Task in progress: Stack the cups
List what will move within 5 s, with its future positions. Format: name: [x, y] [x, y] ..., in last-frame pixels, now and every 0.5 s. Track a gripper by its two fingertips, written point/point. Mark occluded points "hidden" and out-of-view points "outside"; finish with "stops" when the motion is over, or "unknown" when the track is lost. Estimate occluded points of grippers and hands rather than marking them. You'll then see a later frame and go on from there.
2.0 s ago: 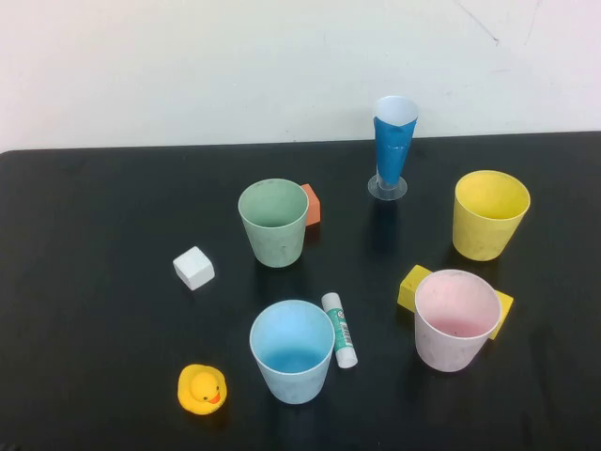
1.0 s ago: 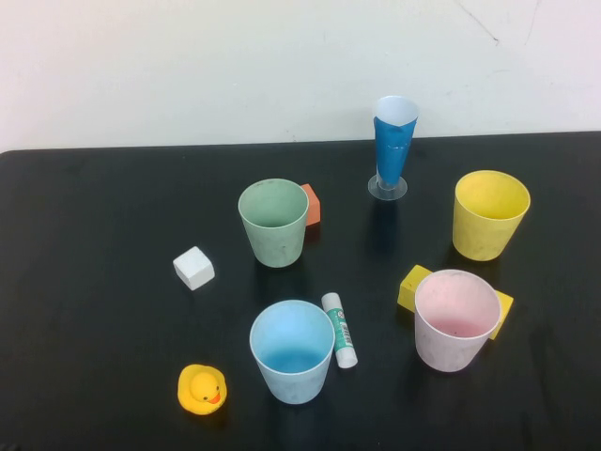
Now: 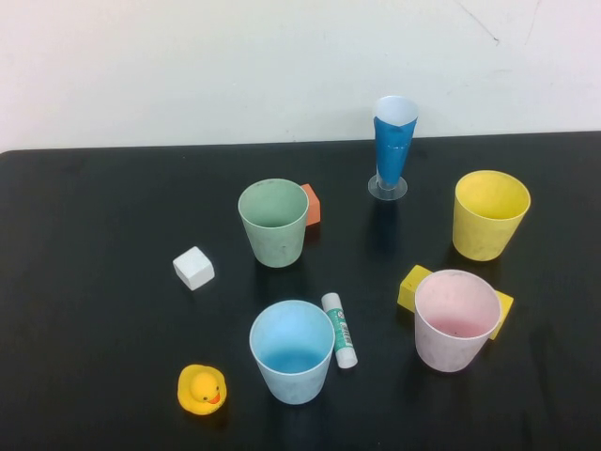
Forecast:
green cup: [273, 222] [273, 222] [273, 222] [271, 222] [268, 224] [277, 226] [277, 226] [270, 207] [263, 221] [272, 292] [280, 310]
robot's left gripper: outside outside [81, 269]/[81, 269] [198, 182]/[239, 188] [252, 215]/[269, 221] [255, 123]/[255, 123] [243, 144]/[263, 156] [258, 225]/[274, 233] [265, 158]/[268, 160] [281, 312]/[284, 315] [281, 283]/[285, 289]

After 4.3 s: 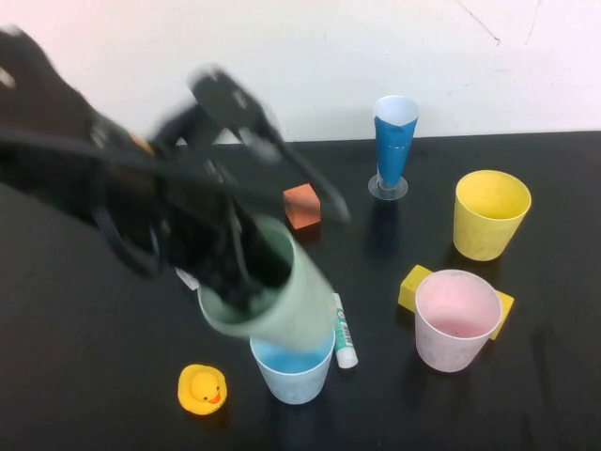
green cup: [269, 285] [277, 303] [285, 321] [292, 335] stops
yellow cup: [490, 214] [490, 214] [490, 214] [490, 214] [490, 214] [491, 204] [495, 174] [483, 222] [472, 270] [445, 300] [355, 260]
pink cup: [456, 319] [456, 319] [456, 319] [456, 319] [456, 319] [456, 319] [457, 320] [458, 321] [458, 322] [441, 314] [349, 274]
robot's left gripper: [280, 274]/[282, 277] [282, 281]/[284, 284] [277, 267]/[293, 288] [212, 189]/[212, 190] [183, 328]/[183, 328] [195, 288]/[195, 289] [184, 301]/[184, 301] [179, 317]/[179, 318] [181, 315]/[181, 315] [182, 312]/[182, 312] [127, 269]/[127, 269]
robot's right gripper: outside outside outside outside [524, 182]/[547, 159] [497, 204]/[516, 190] [498, 112]/[499, 111] [493, 226]/[494, 224] [469, 277]/[473, 268] [455, 302]/[457, 298] [333, 184]/[335, 181]

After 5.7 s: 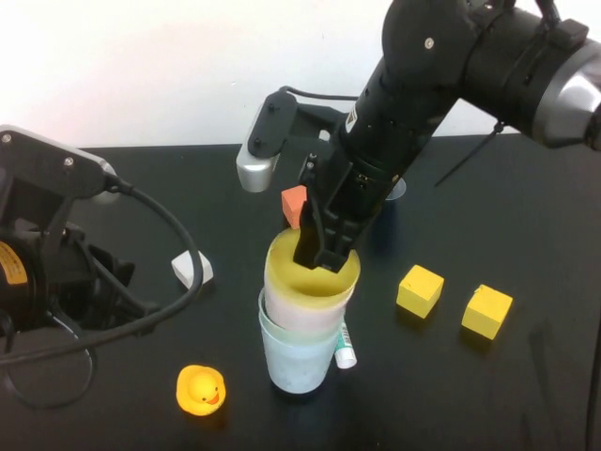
green cup: [300, 328] [288, 335] stops
yellow cup: [310, 285] [286, 315] stops
pink cup: [306, 301] [287, 325] stops
robot's left gripper: [126, 273]/[126, 273] [129, 266]/[129, 266] [28, 234]/[29, 234] outside [26, 334]/[26, 334] [69, 394]/[69, 394] [25, 414]/[26, 414] outside outside stops
robot's right gripper: [301, 263]/[303, 254] [288, 206]/[294, 186] outside outside outside outside stops

